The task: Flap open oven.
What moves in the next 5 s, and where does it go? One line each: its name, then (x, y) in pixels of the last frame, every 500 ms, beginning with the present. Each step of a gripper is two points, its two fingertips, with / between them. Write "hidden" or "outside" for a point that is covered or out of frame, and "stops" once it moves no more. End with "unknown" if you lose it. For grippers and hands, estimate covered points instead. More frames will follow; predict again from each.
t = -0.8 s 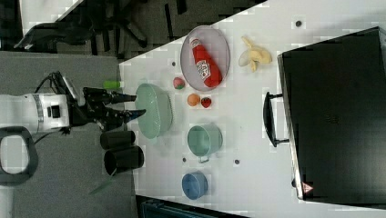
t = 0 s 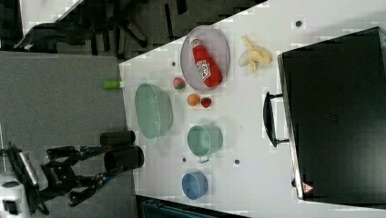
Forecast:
oven door with black handle: (281, 118) (281, 118) (281, 118) (281, 118) (281, 118) (281, 118) (281, 118) (280, 118) (276, 118) (272, 118) (272, 117)
black robot gripper: (116, 149)/(122, 169) (141, 148)/(147, 163) (167, 148)/(171, 156) (205, 136)/(210, 141) (245, 129)/(250, 133) (279, 129)/(284, 132) (280, 126)/(284, 128) (277, 123)/(282, 125) (267, 120)/(271, 122) (256, 117)/(260, 120) (246, 115)/(250, 118)

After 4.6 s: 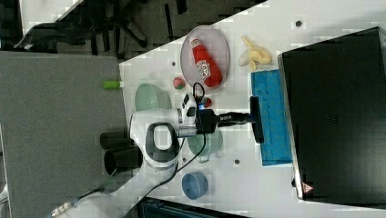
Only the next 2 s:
black robot gripper: (253, 116)/(257, 119) (243, 114)/(247, 118) (234, 112)/(237, 116) (210, 114)/(214, 118) (170, 118)/(174, 124)

